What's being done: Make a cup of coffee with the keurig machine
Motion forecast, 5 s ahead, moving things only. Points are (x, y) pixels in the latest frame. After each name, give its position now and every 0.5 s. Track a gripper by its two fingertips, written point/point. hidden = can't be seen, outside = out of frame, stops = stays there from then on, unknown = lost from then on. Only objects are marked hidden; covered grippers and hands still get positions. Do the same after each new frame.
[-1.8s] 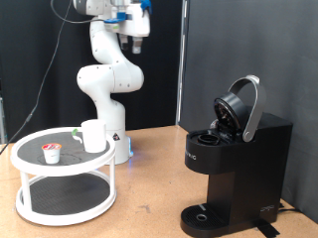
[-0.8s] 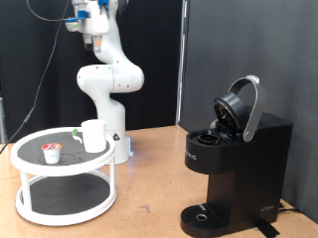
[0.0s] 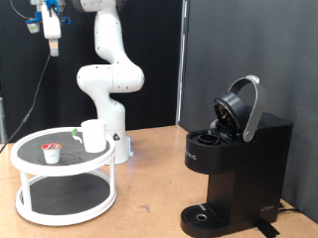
white coffee pod with red lid: (52, 153) (52, 153) (52, 153) (52, 153) (52, 153) (52, 153) (52, 153) (52, 153) (52, 153) (52, 153) (52, 145)
gripper: (53, 52)/(53, 55) (50, 54)/(51, 58) (44, 79)/(44, 85) (40, 108)/(39, 116) (45, 113)/(44, 120) (50, 123)/(51, 131) (53, 133)/(53, 140) (51, 142)/(51, 151) (52, 148)/(51, 157) (53, 150)/(52, 155) (53, 143)/(53, 148)

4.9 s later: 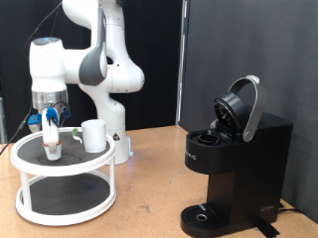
white coffee pod with red lid: (53, 150) (53, 134) (71, 125) (103, 117) (128, 108) (149, 98) (172, 90) (184, 94) (196, 97) (199, 108) (201, 120)
gripper: (53, 147)/(53, 151) (50, 126)/(50, 131) (74, 123)/(74, 127) (100, 118)/(99, 121) (126, 108)/(127, 110) (156, 94)/(159, 95) (171, 90)/(175, 91) (195, 85)/(199, 86) (195, 92)/(200, 94) (197, 109)/(203, 111) (197, 120)/(203, 123)

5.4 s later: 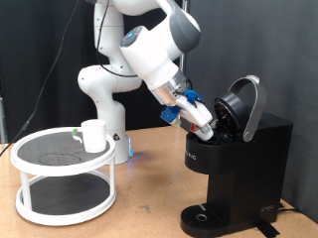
white coffee pod with red lid: (202, 130) (205, 133) (207, 133) (208, 137) stops
gripper: (200, 128)/(205, 131) (202, 130)/(208, 133) (205, 131)/(211, 134) (204, 130)/(216, 136) (202, 122)/(214, 127) (191, 115)/(202, 120) (190, 90)/(200, 91) (183, 72)/(193, 70) (205, 58)/(218, 55) (224, 55)/(239, 51) (239, 48)/(255, 45)

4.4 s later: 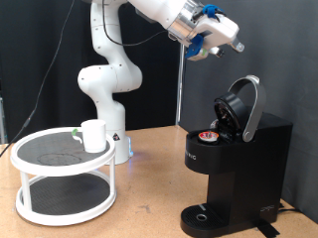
keurig lid with silver handle: (239, 109) (239, 109) (239, 109) (239, 109) (239, 109) (239, 109) (239, 109) (238, 109) (234, 110) (227, 113) (223, 118)
gripper: (224, 55)/(238, 51) (235, 50)/(250, 46) (254, 44)/(272, 43) (259, 53)/(279, 53) (260, 61)/(279, 62) (261, 70)/(268, 71) (260, 78)/(260, 78) (258, 76)/(258, 76) (242, 75)/(242, 75) (223, 80)/(223, 80) (208, 90)/(208, 90)

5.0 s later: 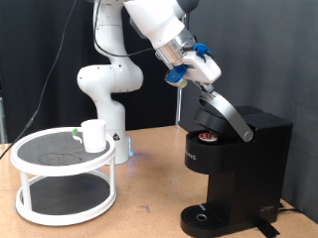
keurig lid with silver handle: (223, 118) (220, 124) (217, 129) stops
gripper: (208, 90)/(208, 90) (197, 102)/(197, 102) (188, 121)/(188, 121) (186, 132)/(186, 132) (186, 132)/(186, 132) (181, 123)/(181, 123) (178, 113)/(178, 113) (158, 116)/(158, 116) (146, 113)/(146, 113) (126, 107)/(126, 107) (111, 99)/(111, 99)

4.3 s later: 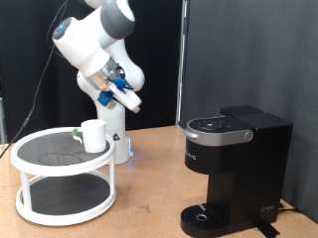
gripper: (135, 110)/(135, 110) (114, 101)/(114, 101) (107, 102)/(107, 102) (84, 96)/(84, 96) (75, 93)/(75, 93) (70, 99)/(70, 99) (70, 112)/(69, 113) (73, 123)/(70, 128) (78, 129)/(77, 135) (80, 131)/(79, 134) (80, 133)/(80, 134)

